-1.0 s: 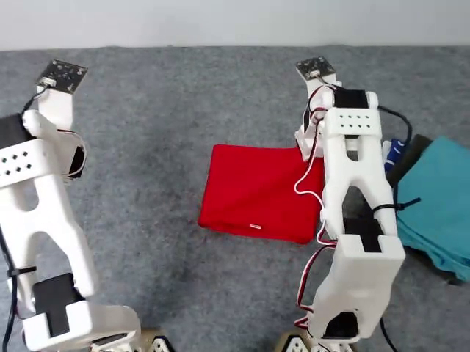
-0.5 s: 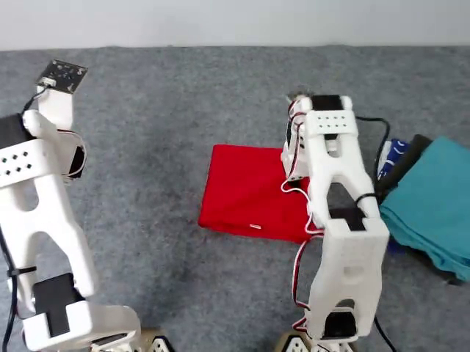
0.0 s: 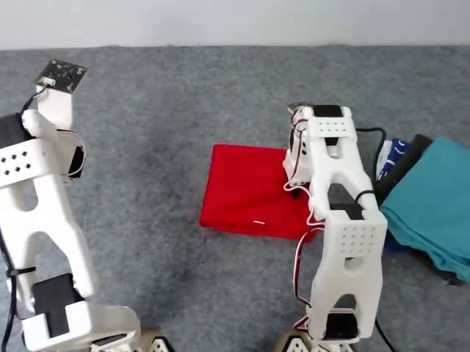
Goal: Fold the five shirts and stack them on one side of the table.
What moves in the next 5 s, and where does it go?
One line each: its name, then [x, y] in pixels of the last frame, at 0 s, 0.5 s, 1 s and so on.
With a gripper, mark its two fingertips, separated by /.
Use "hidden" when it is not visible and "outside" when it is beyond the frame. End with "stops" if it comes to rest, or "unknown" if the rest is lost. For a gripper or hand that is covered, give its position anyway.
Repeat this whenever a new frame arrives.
folded red shirt: [263, 190] [267, 182] [272, 174] [275, 169] [275, 169] [275, 169] [275, 169] [279, 168] [319, 156] [379, 140] [420, 147]
right gripper: [324, 203]/[301, 200] [319, 176]/[308, 188] [317, 152]/[313, 175] [334, 133]/[317, 150] [337, 129]/[311, 134] [328, 166]/[294, 152] [322, 181]/[293, 169] [318, 188]/[299, 179] [349, 174]/[339, 170] [402, 156]/[393, 154] [440, 157]/[433, 155]

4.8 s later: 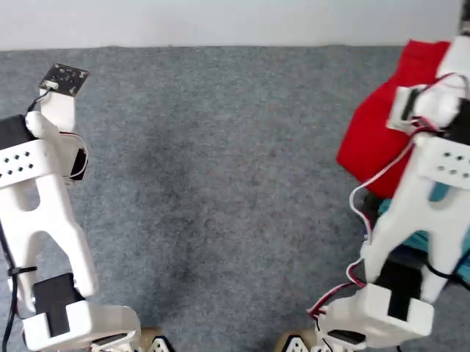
folded red shirt: [415, 130] [428, 174] [436, 191] [442, 196] [444, 196] [450, 197] stops
left gripper: [65, 185]/[60, 185] [65, 185]/[60, 185] [65, 185]/[60, 185] [65, 185]/[60, 185] [65, 185]/[60, 185] [66, 187]/[60, 187] [72, 194]/[66, 194] [102, 207]/[96, 208] [128, 220]/[123, 221] [140, 234]/[134, 234] [142, 249]/[136, 249]
right gripper: [433, 145]/[426, 144] [449, 175]/[443, 172] [464, 193]/[458, 189] [469, 204]/[464, 198] [469, 204]/[463, 195] [468, 210]/[461, 202] [454, 194]/[447, 188] [403, 222]/[396, 219] [359, 248]/[352, 246] [342, 260]/[336, 259] [338, 263]/[331, 263]

